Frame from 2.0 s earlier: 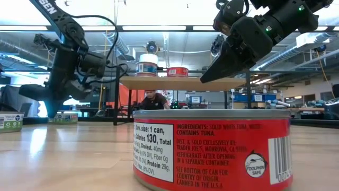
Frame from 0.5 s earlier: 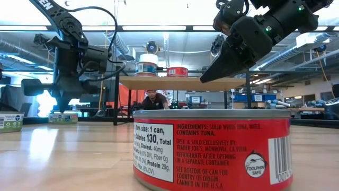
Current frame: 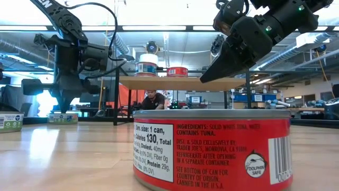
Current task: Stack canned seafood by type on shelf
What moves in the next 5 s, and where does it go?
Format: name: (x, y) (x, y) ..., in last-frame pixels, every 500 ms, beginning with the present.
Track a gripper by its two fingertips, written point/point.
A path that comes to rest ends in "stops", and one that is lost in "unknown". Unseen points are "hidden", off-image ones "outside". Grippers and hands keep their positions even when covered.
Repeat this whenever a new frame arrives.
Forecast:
green-label seafood can: (63, 119) (66, 119) (69, 120) (79, 120) (89, 121) (95, 121) (100, 121) (108, 121) (114, 121) (129, 122) hidden
robot's left gripper: (63, 113)/(62, 113) (63, 114)/(62, 115) (65, 113)/(64, 113) (74, 115)/(73, 116) (116, 103)/(116, 103) (88, 88)/(88, 88) (56, 111)/(56, 111) (83, 114)/(83, 114) (103, 113)/(103, 113) (119, 116)/(119, 116) (152, 115)/(152, 115)
robot's right gripper: (201, 81)/(201, 81) (201, 81)/(201, 81) (201, 81)/(201, 81) (201, 81)/(201, 81) (201, 82)/(201, 82) (206, 81)/(206, 81) (208, 83)/(208, 84) (210, 85)/(210, 85) (207, 78)/(207, 78) (207, 75)/(206, 75) (209, 77)/(209, 77)

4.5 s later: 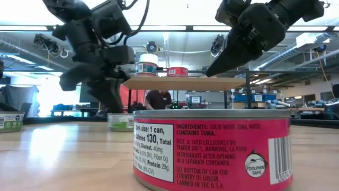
robot's left gripper: (119, 116)/(119, 116) (152, 115)/(152, 115) (169, 104)/(169, 104) (165, 108)/(165, 108) (159, 112)/(159, 112) (158, 107)/(158, 107) (146, 115)/(146, 115) (169, 73)/(169, 73) (172, 68)/(172, 68) (160, 86)/(160, 86) (139, 98)/(139, 98)
robot's right gripper: (207, 75)/(206, 75) (209, 77)/(209, 77) (209, 77)/(209, 77) (188, 46)/(188, 46) (191, 53)/(191, 53) (197, 68)/(197, 68) (193, 60)/(193, 60) (190, 55)/(190, 55) stops

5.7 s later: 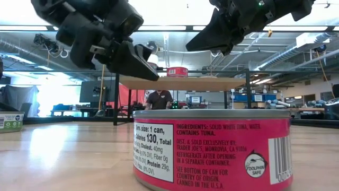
green-label seafood can: hidden hidden hidden hidden hidden (163, 107) (167, 105) (169, 104) (170, 103) (178, 89) (197, 58)
robot's left gripper: (156, 78)/(156, 78) (149, 91)/(145, 92) (152, 109)/(146, 114) (151, 119)/(147, 123) (156, 112)/(156, 112) (164, 88)/(164, 88) (170, 84)/(170, 84) (171, 83)/(171, 83) (172, 81)/(172, 81) (175, 74)/(175, 73) (177, 43)/(175, 34)
robot's right gripper: (186, 48)/(187, 49) (182, 39)/(182, 40) (182, 38)/(182, 39) (182, 38)/(182, 39) (182, 37)/(182, 38) (190, 53)/(190, 54) (193, 74)/(195, 78) (188, 87)/(189, 81) (174, 105)/(174, 95) (175, 88)/(176, 83) (200, 57)/(200, 50)

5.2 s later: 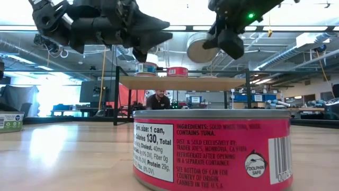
green-label seafood can: (203, 48) (206, 55) (209, 68) (208, 69) (208, 69) (207, 69) (207, 71) stops
robot's left gripper: (172, 36)/(170, 26) (168, 30)/(166, 19) (168, 31)/(166, 21) (168, 31)/(166, 21) (168, 31)/(166, 21) (168, 31)/(166, 21) (168, 31)/(166, 21) (168, 31)/(166, 21) (168, 30)/(165, 20) (168, 32)/(166, 25) (165, 44)/(165, 44)
robot's right gripper: (204, 48)/(204, 41) (206, 60)/(205, 53) (209, 73)/(208, 66) (206, 71)/(207, 60) (207, 73)/(208, 62) (205, 69)/(208, 61) (204, 73)/(208, 67) (202, 73)/(207, 69) (203, 71)/(208, 67) (215, 41)/(217, 41) (239, 32)/(239, 33)

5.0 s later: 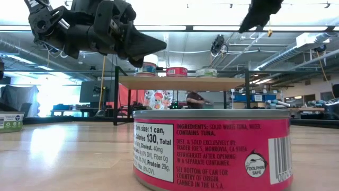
blue and pink seafood can: hidden hidden hidden hidden hidden hidden (337, 117) (292, 112) (236, 109) (212, 110) (203, 110)
robot's left gripper: (165, 44)/(165, 44) (162, 50)/(162, 50) (161, 53)/(161, 53) (157, 55)/(157, 55) (157, 55)/(157, 55) (157, 60)/(156, 60) (157, 61)/(157, 61) (158, 61)/(158, 61) (160, 60)/(158, 58) (168, 54)/(165, 49) (184, 70)/(183, 67)
robot's right gripper: (239, 32)/(239, 33) (312, 54)/(310, 56) outside outside outside outside outside (302, 98)/(302, 98) (229, 79)/(229, 79) (228, 74)/(228, 77) (228, 70)/(230, 78)

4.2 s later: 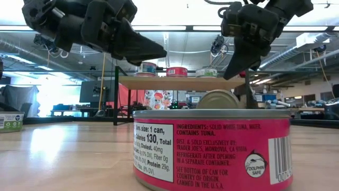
blue and pink seafood can: (218, 110) (209, 110) (199, 110) (194, 108) (194, 106) (193, 103) (172, 79) (150, 58) (145, 66) (143, 68) (141, 70)
robot's left gripper: (165, 54)/(162, 50) (174, 58)/(171, 51) (187, 76)/(186, 74) (191, 89)/(188, 89) (193, 98)/(190, 100) (193, 95)/(190, 98) (174, 52)/(172, 62) (151, 42)/(150, 54) (145, 57)/(144, 67) (143, 62)/(141, 74) (147, 59)/(147, 70)
robot's right gripper: (225, 78)/(225, 78) (228, 71)/(230, 77) (229, 70)/(230, 78) (229, 70)/(230, 78) (229, 69)/(229, 78) (229, 70)/(230, 78) (225, 72)/(225, 75) (217, 66)/(217, 66) stops

